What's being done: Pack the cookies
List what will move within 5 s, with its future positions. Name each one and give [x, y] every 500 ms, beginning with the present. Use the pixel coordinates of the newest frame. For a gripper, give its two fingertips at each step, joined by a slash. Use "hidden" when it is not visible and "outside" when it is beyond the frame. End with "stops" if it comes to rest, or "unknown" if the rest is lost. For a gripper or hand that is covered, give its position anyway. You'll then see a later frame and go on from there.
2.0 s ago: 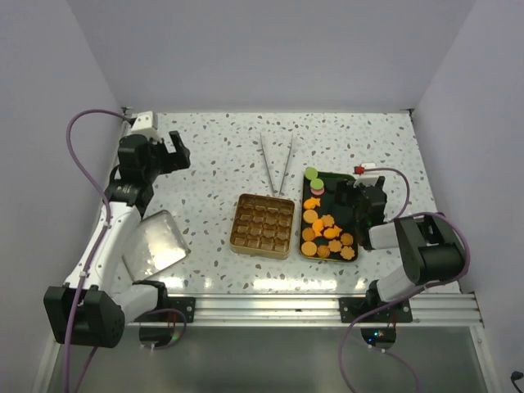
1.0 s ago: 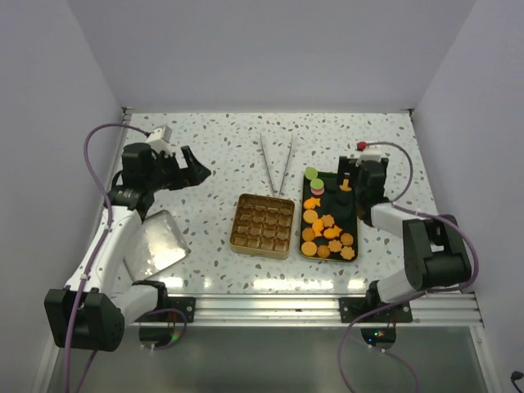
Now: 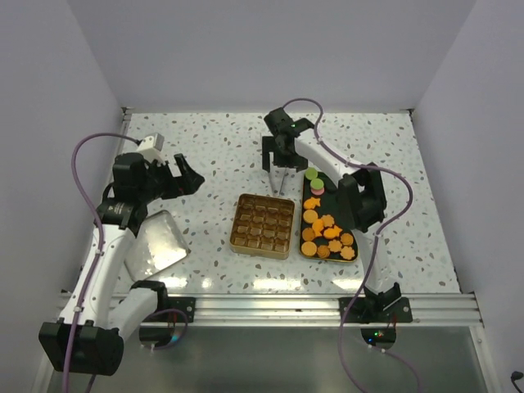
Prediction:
metal tongs: [277, 163] [277, 163] [277, 163] [278, 161] [284, 146] [298, 136] [327, 185] [341, 216] [338, 227] stops
robot's left gripper: [178, 182]/[203, 178] [178, 186]/[203, 182] [179, 189]/[204, 185] [179, 189]/[204, 185] [182, 188]/[206, 183] [184, 183]/[208, 179] [183, 181]/[207, 177] [188, 186]/[211, 182] [197, 189]/[220, 186] [201, 187]/[225, 184] [201, 187]/[225, 184]
robot's right gripper: [270, 171]/[296, 170] [265, 175]/[290, 176] [263, 177]/[288, 178] [272, 172]/[285, 173] [277, 154]/[290, 154] [292, 137]/[307, 139] [329, 183]/[348, 186] [335, 233]/[353, 237] [332, 231]/[349, 236] [333, 227]/[348, 231] [332, 229]/[345, 233]

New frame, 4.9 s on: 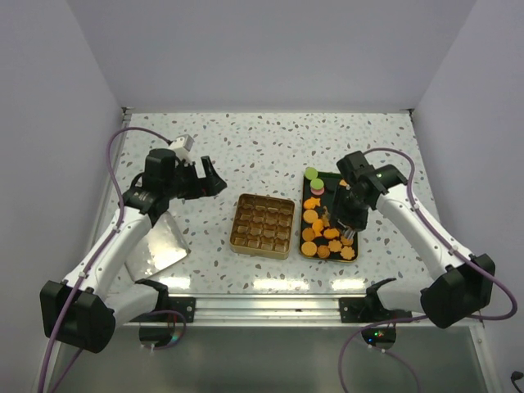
metal tongs: [340, 223] [341, 228] [340, 207] [308, 190] [272, 199] [265, 196] [264, 195] [264, 195] [263, 195] [278, 202] [310, 217]
orange flower cookie: [327, 221] [330, 223] [324, 203] [289, 187] [254, 199] [251, 198] [251, 197] [249, 200] stops
robot's left gripper: [201, 187]/[225, 184] [201, 187]/[225, 184] [201, 186]/[225, 183] [189, 184]/[216, 180] [182, 188]/[209, 182] [179, 192]/[207, 187] stops
robot's right gripper: [332, 227]/[346, 231] [335, 231]/[343, 233] [335, 210]/[342, 212] [307, 193]/[314, 194] [269, 203]/[276, 203] [261, 201]/[268, 200] [261, 199]/[268, 199] [258, 200]/[268, 199] [258, 200]/[267, 199] [256, 195]/[265, 194] [312, 215]/[322, 215]

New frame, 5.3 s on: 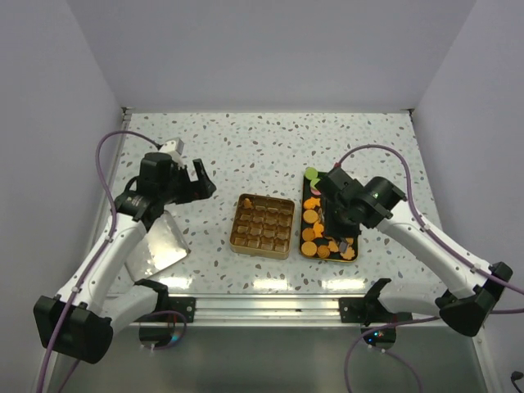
metal tongs: [332, 227] [337, 236] [341, 239] [343, 235] [340, 228] [339, 227] [339, 229] [339, 230] [338, 226] [333, 211] [313, 202]
orange fish cookie: [332, 233] [332, 233] [332, 233] [333, 233] [333, 233] [333, 233] [333, 233] [333, 233] [331, 231] [322, 213] [300, 200]
robot's right gripper: [328, 235]/[338, 235] [330, 241]/[344, 243] [341, 242]/[356, 246] [337, 240]/[350, 243] [333, 234]/[346, 237] [332, 234]/[344, 237] [332, 237]/[344, 240] [334, 238]/[347, 240] [336, 239]/[346, 241] [332, 212]/[341, 214] [301, 208]/[310, 209]

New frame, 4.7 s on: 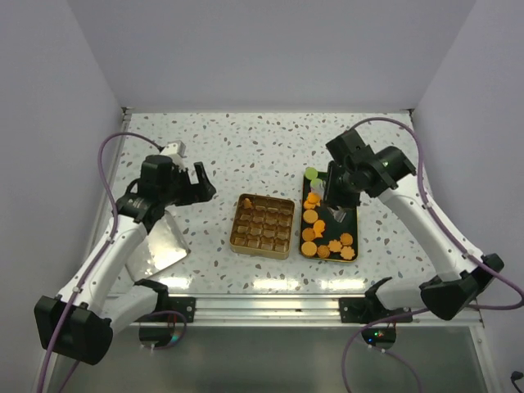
metal tongs: [328, 201] [299, 203] [285, 201] [285, 199] [287, 201] [288, 202] [286, 203] [285, 202] [286, 201] [312, 208] [331, 230]
orange fish cookie: [315, 197] [287, 203] [272, 203] [271, 198] [274, 199] [274, 201] [273, 202] stops
robot's right gripper: [324, 204]/[333, 206] [292, 208]/[301, 208] [283, 208]/[291, 208] [282, 202]/[291, 202] [286, 205]/[295, 205] [284, 207]/[293, 207] [284, 206]/[293, 206] [283, 205]/[295, 204] [280, 206]/[294, 205] [306, 209]/[319, 208] [330, 241]/[344, 242]

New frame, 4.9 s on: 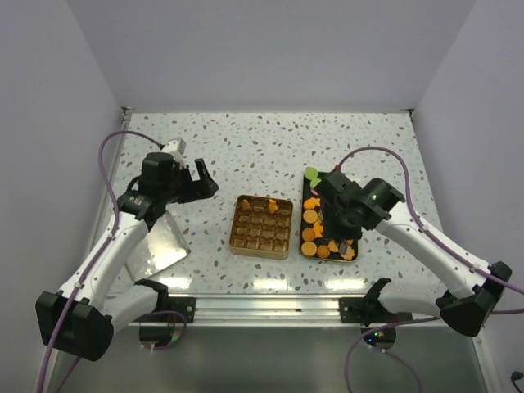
metal tongs: [332, 229] [327, 233] [324, 237] [324, 238] [322, 243] [321, 242] [319, 238] [317, 234] [314, 226] [306, 220] [302, 217]
round orange cookie: [309, 234] [309, 234] [309, 234] [309, 234] [309, 234] [309, 234] [305, 229] [301, 224] [296, 215] [289, 209] [286, 207]
robot's right gripper: [328, 236]/[342, 237] [323, 236]/[336, 237] [321, 241]/[333, 243] [319, 244]/[331, 245] [315, 249]/[326, 250] [314, 248]/[324, 249] [314, 249]/[323, 249] [310, 242]/[317, 242] [309, 229]/[316, 229] [301, 224]/[307, 224] [296, 220]/[303, 220]

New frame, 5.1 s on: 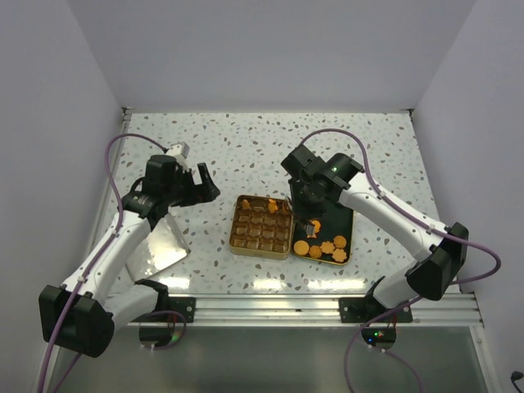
metal tongs: [301, 217] [301, 214] [301, 214] [318, 221] [338, 234] [343, 239] [344, 245] [341, 237] [335, 217] [330, 211] [338, 227]
round orange cookie: [340, 242] [340, 242] [340, 242] [340, 242] [340, 242] [340, 242] [340, 243] [336, 240] [331, 233] stops
robot's right gripper: [296, 219]/[302, 219] [296, 219]/[304, 219] [297, 219]/[307, 218] [308, 220]/[318, 220] [335, 238]/[347, 240] [337, 244]/[351, 247] [337, 250]/[353, 252] [339, 255]/[350, 257] [328, 223]/[336, 225] [325, 218]/[335, 219] [331, 238]/[345, 239]

